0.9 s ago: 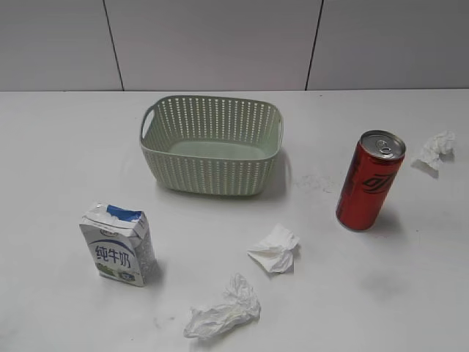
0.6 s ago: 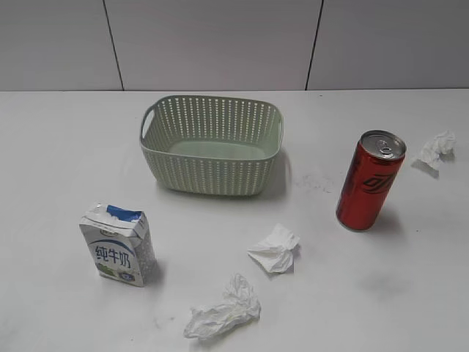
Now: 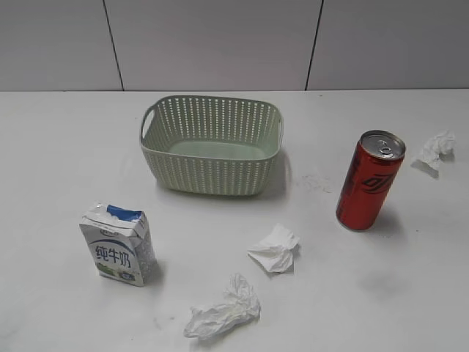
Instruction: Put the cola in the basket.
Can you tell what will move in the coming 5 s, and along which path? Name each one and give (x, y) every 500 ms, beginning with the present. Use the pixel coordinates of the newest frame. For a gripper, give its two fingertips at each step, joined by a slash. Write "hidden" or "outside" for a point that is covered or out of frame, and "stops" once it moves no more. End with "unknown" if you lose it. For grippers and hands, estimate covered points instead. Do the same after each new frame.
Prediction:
red cola can: (371, 180) (371, 180) (371, 180) (371, 180) (371, 180) (371, 180) (368, 117) (345, 58) (247, 63) (204, 113) (202, 134)
robot's right gripper: outside outside (385, 121)/(430, 116) (361, 143)/(405, 134) (349, 165)/(390, 158) (349, 177)/(384, 170) (349, 156)/(385, 149) (335, 35)/(371, 24) (220, 53)/(251, 37) (182, 119)/(209, 101) (184, 135)/(209, 118)

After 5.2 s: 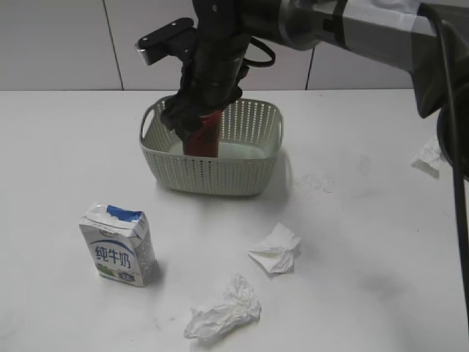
red cola can: (202, 134) (198, 133) (194, 132) stops
robot's right gripper: (183, 135)/(209, 118) (171, 126)/(200, 108) (152, 27)/(188, 12) outside outside (419, 8)/(463, 5) outside outside outside outside outside

